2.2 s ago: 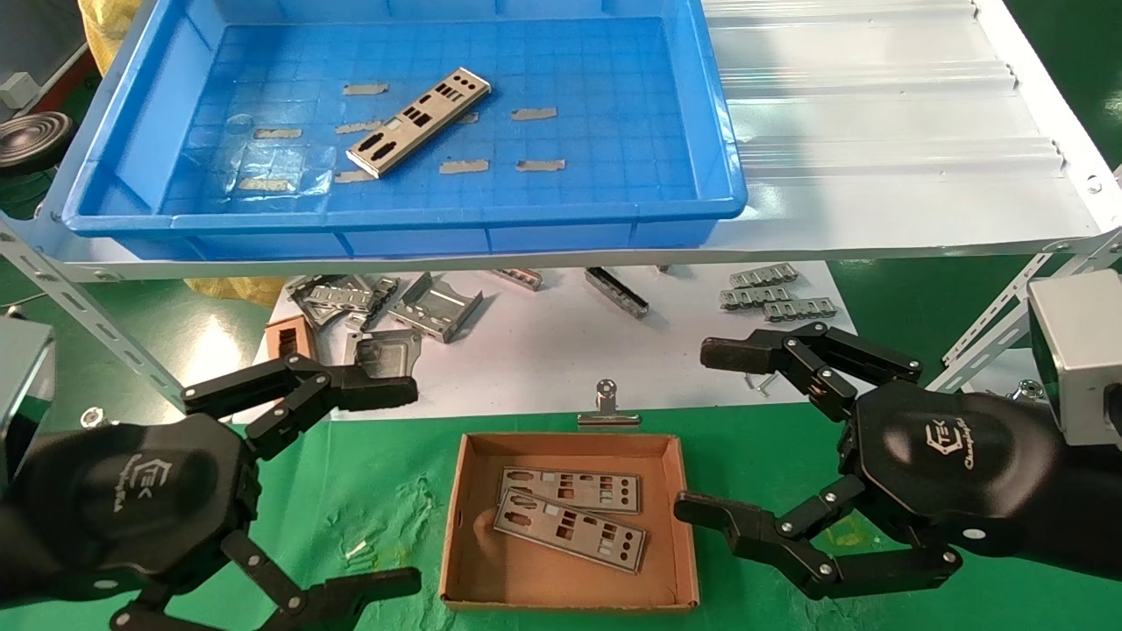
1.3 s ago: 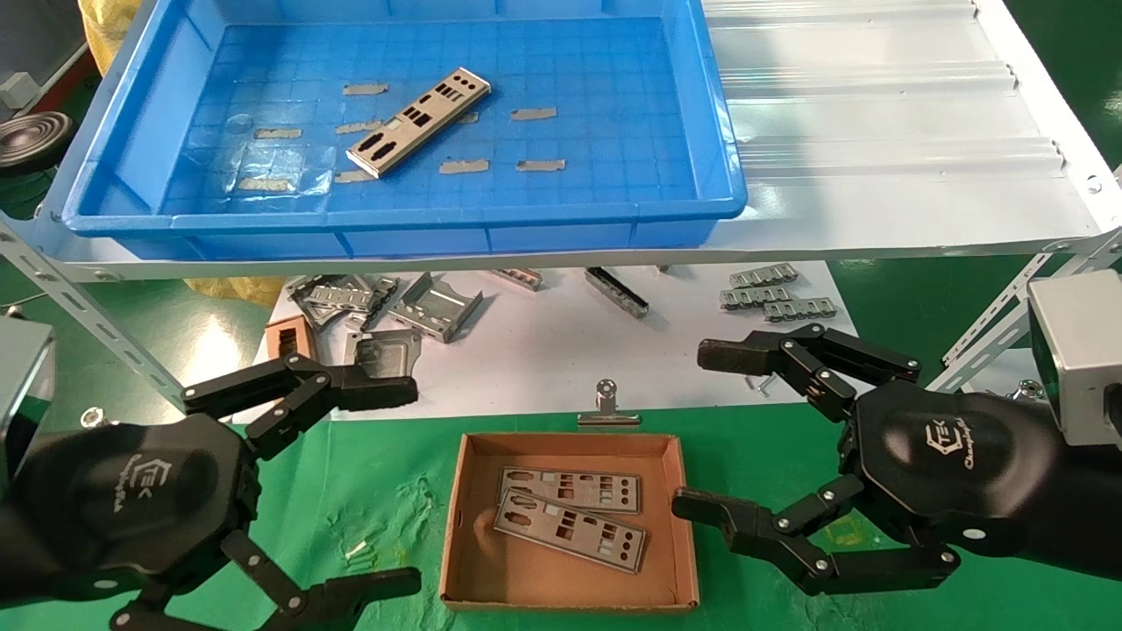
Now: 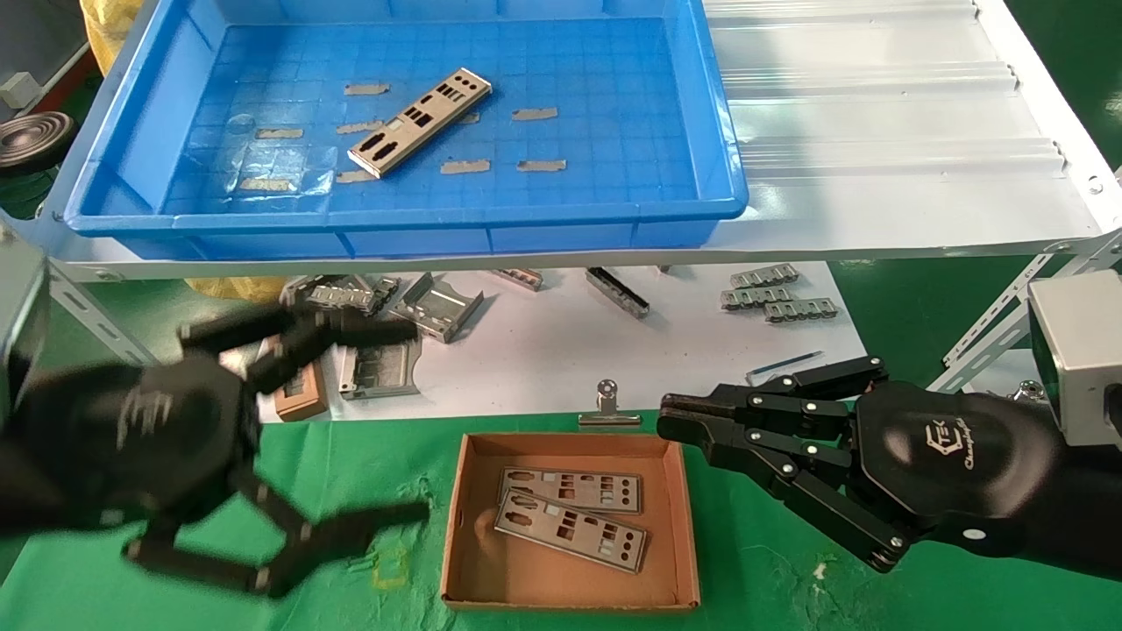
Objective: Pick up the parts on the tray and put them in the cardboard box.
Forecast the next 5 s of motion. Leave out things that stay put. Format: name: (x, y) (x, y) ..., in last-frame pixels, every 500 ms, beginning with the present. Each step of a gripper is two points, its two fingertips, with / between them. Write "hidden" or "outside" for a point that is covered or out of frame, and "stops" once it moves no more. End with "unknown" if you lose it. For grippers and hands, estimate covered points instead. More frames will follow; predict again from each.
robot's left gripper: (418, 449)/(405, 320) (443, 175)/(403, 103) (460, 127)/(411, 78) (468, 131)/(418, 84) (470, 127)/(422, 79) (472, 120)/(434, 82) (465, 105)/(448, 89) (459, 93)/(455, 89) (456, 87)/(450, 82) (458, 99)/(437, 79) (457, 107)/(422, 78)
robot's right gripper: (661, 424)/(664, 399) (661, 415)/(662, 407) (661, 415)/(662, 407) (661, 419)/(663, 403) (663, 444)/(671, 382) (676, 483)/(690, 356) (685, 499)/(700, 347) stops

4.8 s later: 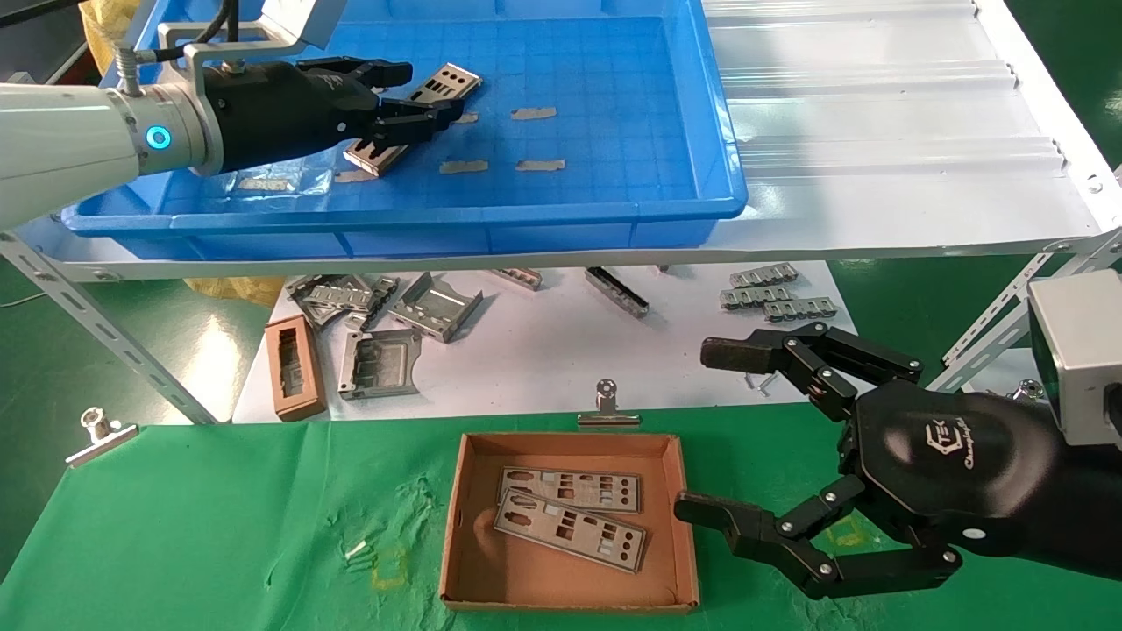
metal I/O shield plate: (412, 119) (412, 118) (412, 99) (433, 74) (478, 208) (548, 472) (557, 520) (561, 506) stops
robot's left gripper: (458, 106)/(426, 78) (456, 105)/(425, 80) (454, 84)/(433, 66) (471, 36)/(452, 13) (505, 166)/(496, 129) (541, 474)/(541, 436) (572, 530)/(571, 498) (584, 522)/(585, 490) (590, 543)/(588, 491) (581, 604)/(571, 511) (561, 591)/(550, 487)

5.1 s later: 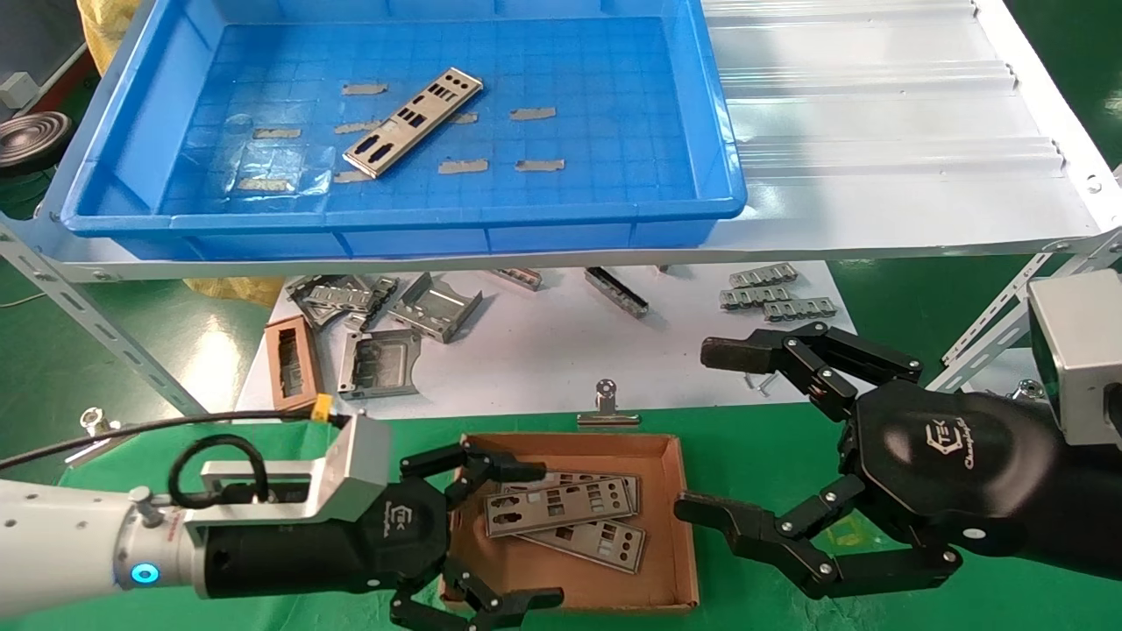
robot's left gripper: (555, 584)/(543, 479) (517, 554)/(505, 444) (472, 541)/(462, 419) (423, 552)/(420, 410) (400, 569)/(401, 413) stops

